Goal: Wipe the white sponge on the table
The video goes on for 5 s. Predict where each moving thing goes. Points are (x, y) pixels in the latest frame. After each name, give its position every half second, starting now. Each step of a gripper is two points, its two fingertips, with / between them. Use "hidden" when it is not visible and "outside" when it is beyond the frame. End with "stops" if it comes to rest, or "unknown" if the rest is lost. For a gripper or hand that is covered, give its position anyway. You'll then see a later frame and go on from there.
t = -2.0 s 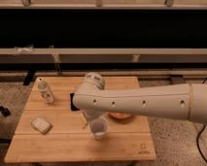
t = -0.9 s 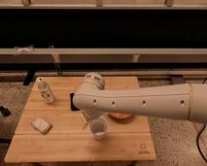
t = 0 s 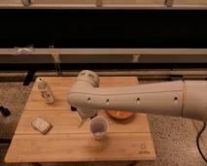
white sponge: (41, 125) (41, 125) (41, 125) (41, 125) (41, 125) (42, 125) (43, 125) (45, 123) (52, 118) (59, 117) (65, 121)
robot's right gripper: (79, 125)/(100, 109) (61, 121)/(81, 104) (43, 125)/(61, 105) (30, 136)/(46, 114) (26, 137)/(41, 116) (29, 132)/(44, 112) (34, 128)/(42, 118) (38, 125)/(42, 120) (46, 116)/(50, 113) (54, 115)/(58, 112) (60, 118)/(64, 114)

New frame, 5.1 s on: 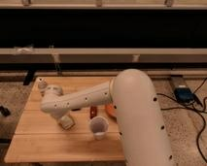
white sponge: (66, 122) (62, 127) (55, 130) (47, 133) (39, 132) (33, 130) (33, 126) (37, 120) (43, 118) (48, 121) (52, 124)
robot's right gripper: (60, 119)/(64, 116) (56, 126)/(60, 121) (48, 131)/(51, 126) (38, 135)/(40, 129) (30, 135)/(32, 129) (24, 133)/(26, 128) (23, 128)/(26, 123) (30, 120)/(32, 115) (37, 117)/(40, 113) (44, 120)/(53, 109) (42, 130)/(54, 113)

